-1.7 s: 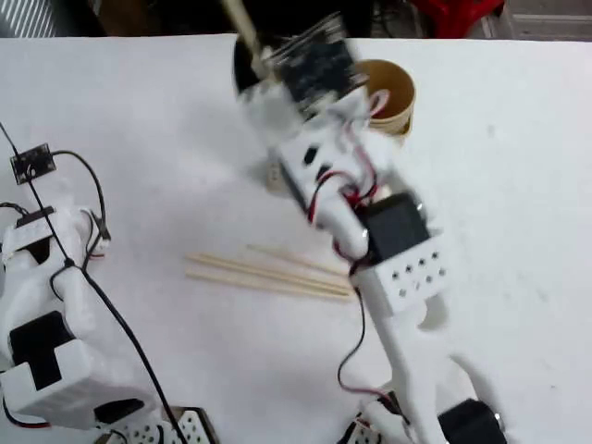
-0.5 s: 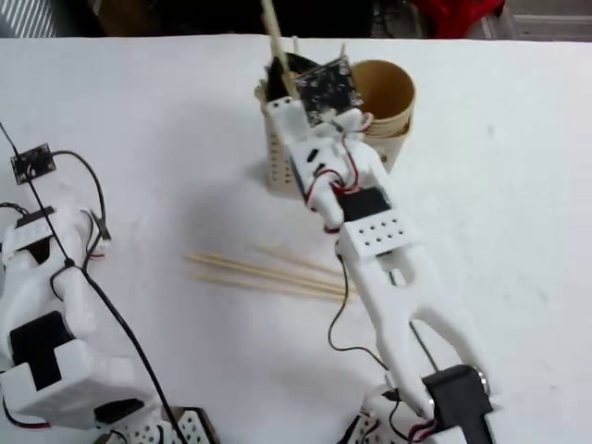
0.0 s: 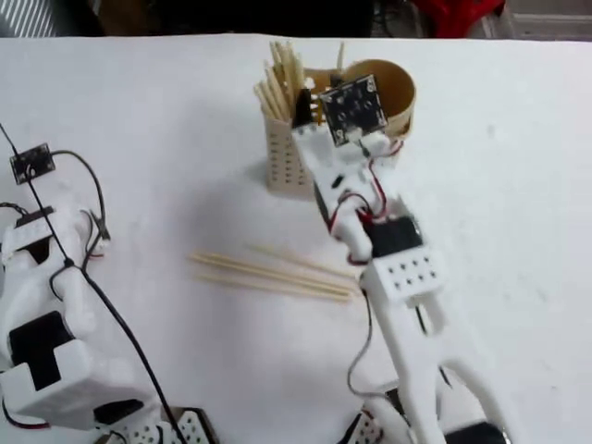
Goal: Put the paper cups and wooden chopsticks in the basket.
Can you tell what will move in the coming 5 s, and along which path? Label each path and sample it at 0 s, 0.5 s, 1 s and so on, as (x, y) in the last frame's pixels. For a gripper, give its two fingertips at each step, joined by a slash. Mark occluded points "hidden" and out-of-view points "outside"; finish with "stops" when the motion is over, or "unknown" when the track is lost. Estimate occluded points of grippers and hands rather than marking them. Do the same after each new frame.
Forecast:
wooden chopstick: (277, 273) (277, 273) (277, 273) (278, 272) (263, 162) (267, 69) (285, 53) (294, 84) (298, 107) stops
wooden chopstick: (328, 268) (328, 268) hidden (328, 268) (327, 271) (327, 272) (327, 272) (327, 272) (327, 272) (329, 262) (318, 216)
right gripper: (304, 92)/(335, 80) (284, 249)/(299, 231) (276, 277)/(283, 263) (276, 275)/(280, 266) (261, 170)/(269, 162) (262, 73)/(273, 67) (280, 55)/(291, 50) (293, 126)/(308, 117) (301, 244)/(313, 227) (299, 259)/(305, 249) (293, 208)/(299, 200)

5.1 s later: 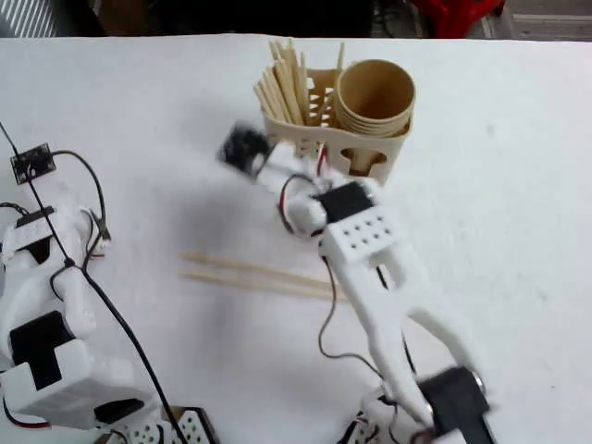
wooden chopstick: (314, 205) (281, 80) hidden hidden (302, 112) (302, 112) (302, 112) (302, 112) (302, 112) hidden hidden
wooden chopstick: (265, 272) (265, 272) (265, 272) hidden hidden hidden (283, 260) (309, 232) (268, 120) (272, 61) (285, 59)
wooden chopstick: (268, 287) (268, 287) (268, 287) hidden hidden hidden (284, 265) (309, 236) (270, 123) (274, 64) (287, 60)
right gripper: (291, 196)/(298, 189) (272, 80)/(282, 75) (282, 56)/(293, 51) (253, 191)/(259, 171) (236, 291)/(240, 262) (247, 284)/(250, 266) (265, 260)/(270, 250) (288, 224)/(295, 215) (264, 127)/(274, 119) (270, 69)/(281, 62) (290, 88)/(302, 82)

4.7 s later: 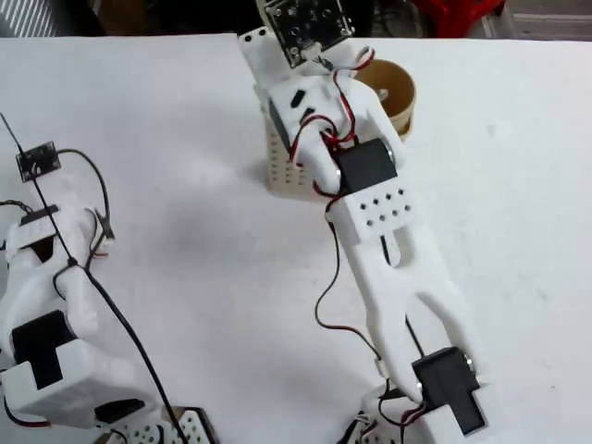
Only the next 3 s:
wooden chopstick: (280, 45) (289, 68) (297, 90) (305, 112) stops
wooden chopstick: (282, 47) (291, 69) (299, 92) (308, 114) stops
left gripper: (93, 244)/(106, 241) (93, 243)/(106, 239) (92, 242)/(105, 238) (92, 241)/(105, 237) (94, 240)/(107, 235) (107, 283)/(120, 279) (126, 311)/(139, 306)
right gripper: (277, 51)/(288, 45) (298, 113)/(311, 107) (320, 176)/(335, 168) (341, 239)/(358, 229) (357, 297)/(372, 289) (391, 294)/(404, 291) (407, 315)/(419, 314)

